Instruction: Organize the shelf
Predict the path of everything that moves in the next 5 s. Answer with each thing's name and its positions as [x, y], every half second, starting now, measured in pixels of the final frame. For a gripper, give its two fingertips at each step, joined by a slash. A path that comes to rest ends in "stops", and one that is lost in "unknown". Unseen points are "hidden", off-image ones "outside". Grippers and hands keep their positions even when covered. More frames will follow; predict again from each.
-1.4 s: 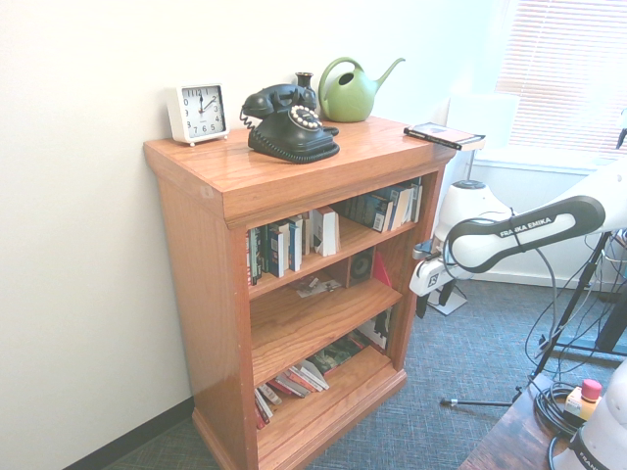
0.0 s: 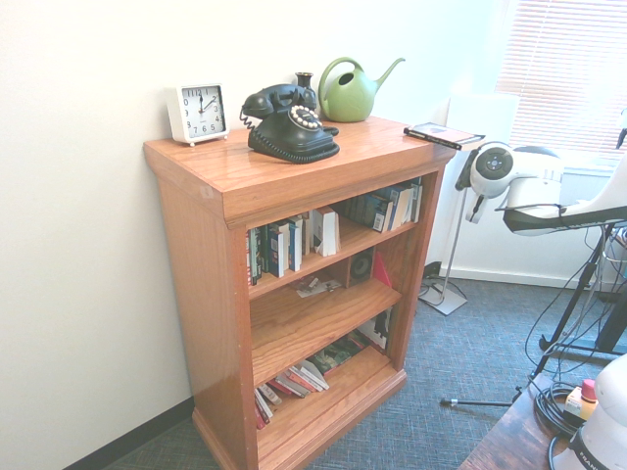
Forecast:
dark paperback book: [445, 136] [445, 136] [445, 136] [445, 136] [445, 136] [445, 136] [444, 135] [443, 134] [455, 135] [468, 166] [448, 214]
robot gripper: [469, 193]/[481, 164] [465, 179]/[475, 149] [460, 164]/[469, 134] [459, 156]/[467, 126] [457, 154]/[464, 123] [453, 150]/[461, 121] [453, 144]/[457, 128] [453, 140]/[455, 133] [463, 141]/[466, 134] [474, 170]/[479, 166] [454, 217]/[459, 213]

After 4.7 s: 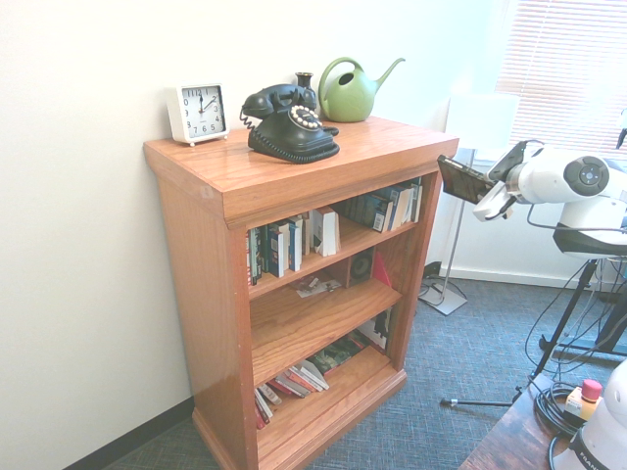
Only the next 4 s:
dark paperback book: [471, 186] [433, 224] [400, 239] [376, 237] [361, 232] [355, 228] [351, 226] stops
robot gripper: [477, 190]/[482, 186] [438, 226]/[443, 222] [405, 239]/[410, 236] [381, 237]/[386, 233] [365, 233]/[370, 229] [357, 229]/[362, 225] [353, 225]/[358, 221] [343, 225]/[362, 215] [339, 226]/[365, 213]

